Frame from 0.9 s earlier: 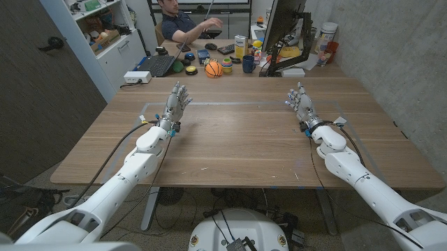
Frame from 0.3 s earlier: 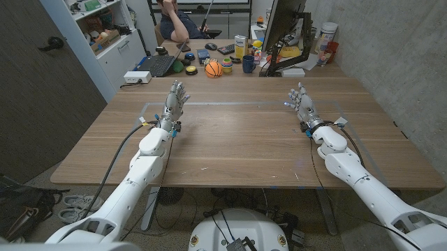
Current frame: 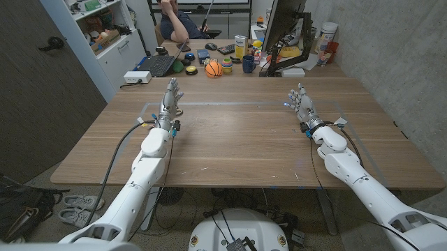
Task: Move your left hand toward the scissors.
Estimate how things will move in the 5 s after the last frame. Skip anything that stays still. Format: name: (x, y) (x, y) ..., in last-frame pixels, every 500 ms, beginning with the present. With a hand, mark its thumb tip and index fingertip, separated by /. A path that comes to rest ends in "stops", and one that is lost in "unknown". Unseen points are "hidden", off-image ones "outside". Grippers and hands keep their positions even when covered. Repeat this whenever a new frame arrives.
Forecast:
left robot hand: (170, 82)/(175, 78) (164, 74)/(162, 69) (160, 67)/(153, 59) (158, 61)/(148, 49) (159, 60)/(148, 46) (165, 65)/(151, 50) (172, 77)/(155, 61) (176, 88)/(159, 71) (177, 94)/(160, 77) (179, 103)/(164, 85) (179, 106)/(165, 88)
human hand on the left: (170, 5)/(172, 1) (172, 5)/(173, 1) (171, 4)/(173, 1) (167, 3)/(171, 0) (166, 3)/(170, 0) (166, 3)/(169, 1) (164, 3)/(168, 1) (162, 3)/(165, 1) (161, 3)/(164, 1) (162, 3)/(165, 1) (159, 2)/(161, 0)

